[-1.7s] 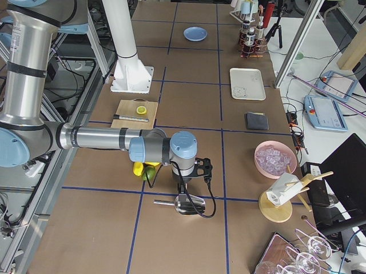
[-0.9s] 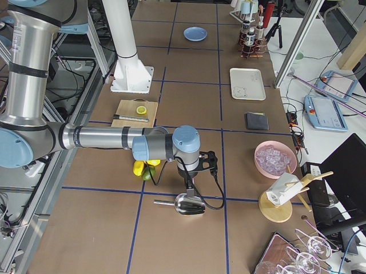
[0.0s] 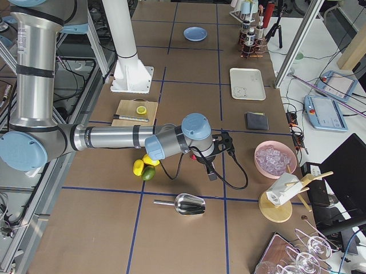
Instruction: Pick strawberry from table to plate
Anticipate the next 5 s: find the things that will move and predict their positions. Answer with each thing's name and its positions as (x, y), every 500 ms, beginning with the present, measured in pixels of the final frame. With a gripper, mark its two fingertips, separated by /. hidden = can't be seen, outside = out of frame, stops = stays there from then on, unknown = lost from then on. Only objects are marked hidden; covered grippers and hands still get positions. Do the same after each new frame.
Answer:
blue plate: (195, 34) (195, 34) (195, 34) (195, 34) (195, 34) (195, 36) (196, 50) (197, 65) (195, 75) (191, 80) (190, 81)
robot's left gripper: outside/(209, 0) (210, 6)/(206, 10) (204, 21)/(202, 25) (200, 27)/(198, 30) (198, 30)/(197, 31) (198, 31)/(198, 31) (207, 41)/(206, 41) (198, 69)/(198, 69) (194, 75)/(193, 75) (195, 73)/(194, 74) (207, 47)/(203, 52)
robot's right gripper: (207, 157)/(213, 176) (206, 157)/(212, 176) (205, 158)/(210, 177) (204, 159)/(210, 178) (204, 160)/(210, 179) (204, 160)/(210, 179) (204, 159)/(210, 178) (204, 160)/(210, 179) (204, 160)/(210, 179) (204, 157)/(210, 176) (205, 142)/(213, 159)

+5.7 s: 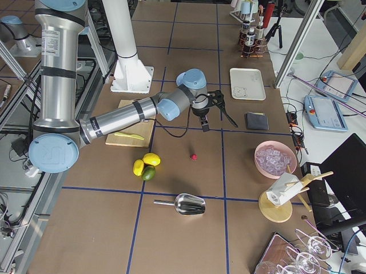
red strawberry: (194, 157) (194, 157) (194, 157) (194, 156) (195, 152) (195, 148) (198, 133) (203, 98) (197, 79) (195, 80) (194, 81)
robot's left gripper: outside/(213, 4) outside stops
robot's right gripper: (202, 117)/(206, 132) (193, 120)/(196, 134) (185, 142)/(188, 156) (188, 151)/(192, 164) (191, 152)/(194, 163) (193, 154)/(194, 160) (199, 131)/(201, 136) (203, 93)/(204, 97) (196, 78)/(196, 82) (192, 81)/(192, 84) (191, 80)/(192, 84)

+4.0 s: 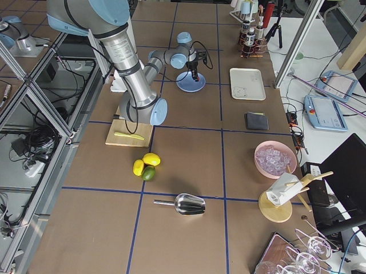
robot's right gripper: (196, 78)/(196, 82) (192, 81)/(192, 84) (191, 80)/(192, 84) (196, 72)/(197, 81) (209, 85)/(213, 96) (212, 127)/(220, 140) (199, 162)/(205, 180) (186, 172)/(190, 190) stops

